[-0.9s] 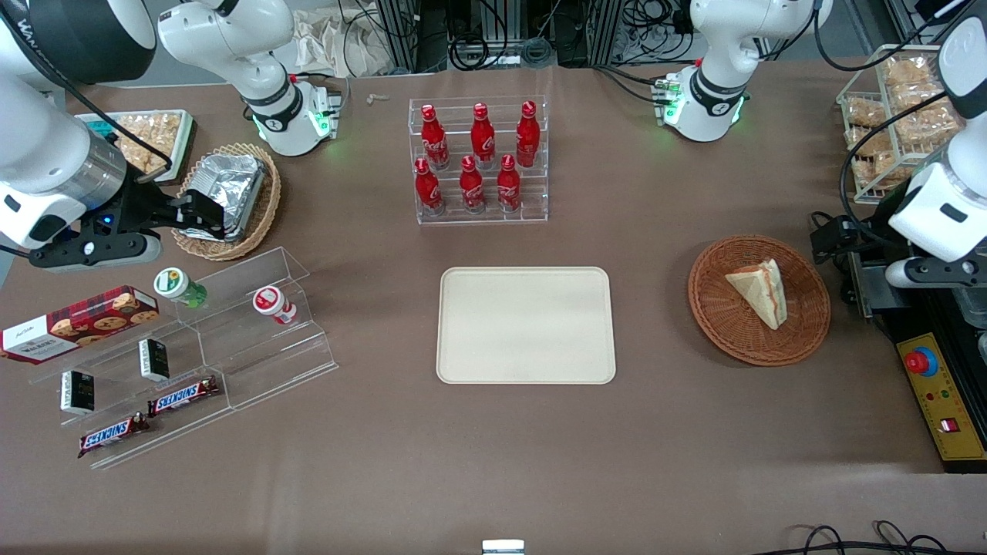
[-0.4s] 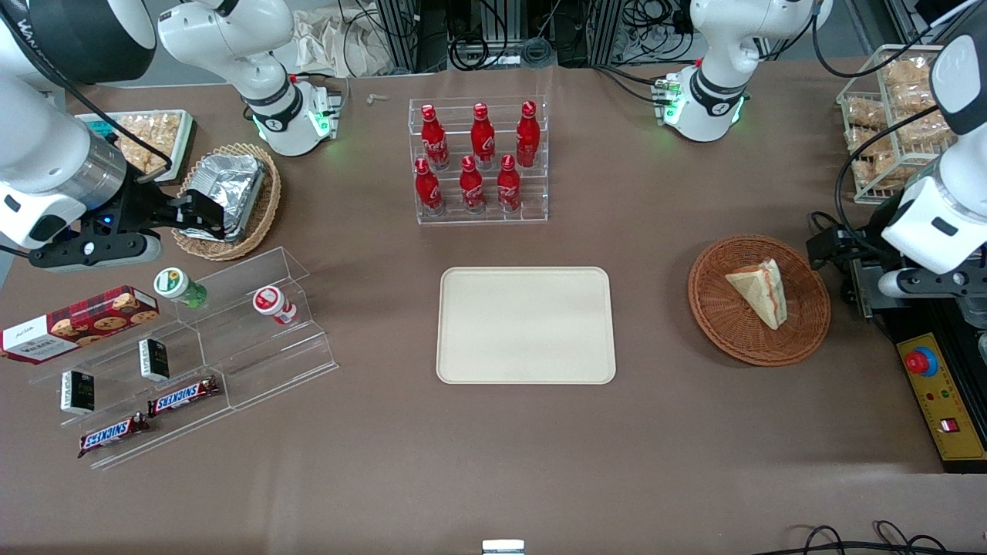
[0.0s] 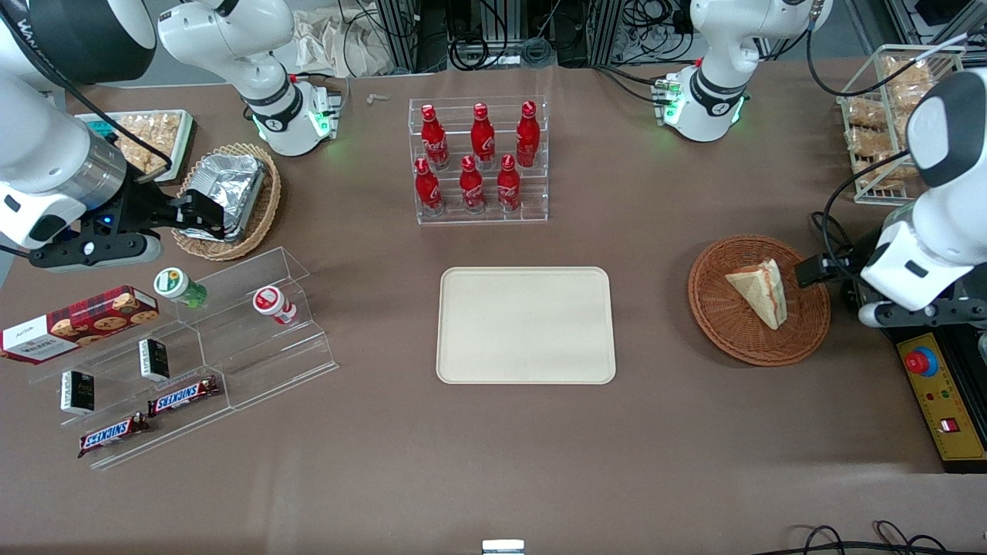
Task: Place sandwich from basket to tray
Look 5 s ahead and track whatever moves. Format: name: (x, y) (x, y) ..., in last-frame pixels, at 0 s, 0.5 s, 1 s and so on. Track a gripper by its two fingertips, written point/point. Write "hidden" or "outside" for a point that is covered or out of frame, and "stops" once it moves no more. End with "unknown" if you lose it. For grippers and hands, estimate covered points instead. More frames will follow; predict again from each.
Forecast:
triangular sandwich: (760, 291) (760, 291) (760, 291) (760, 291) (760, 291) (760, 291) (761, 292) (762, 293) (775, 288) (794, 277) (743, 279)
gripper: (800, 284)/(858, 280) (790, 311)/(837, 293) (785, 316)/(819, 291) (771, 311)/(802, 284) (762, 306)/(791, 280) (757, 300)/(784, 275) (751, 298)/(777, 274) (755, 295)/(767, 284) (770, 287)/(777, 280) (794, 273)/(803, 267) (745, 277)/(756, 273)

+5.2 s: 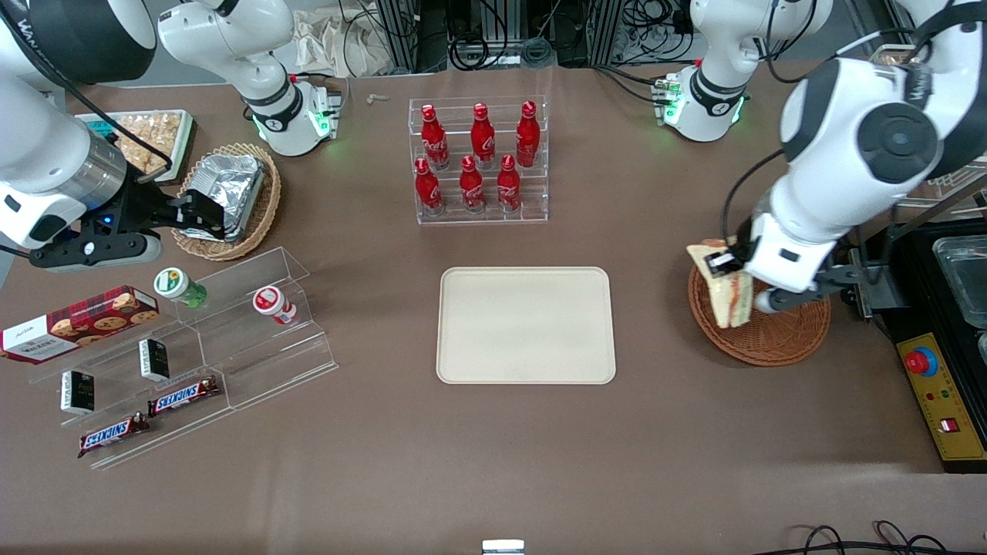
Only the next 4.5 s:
triangular sandwich: (725, 281) (668, 279) (611, 290) (588, 305) stops
gripper: (721, 275)/(732, 271) (664, 270)/(675, 267) (602, 284)/(612, 282) (582, 297)/(592, 296) (588, 304)/(597, 304) (582, 306)/(603, 306) (584, 306)/(626, 304) (616, 300)/(664, 294) (705, 282)/(759, 277) (767, 278)/(823, 277)

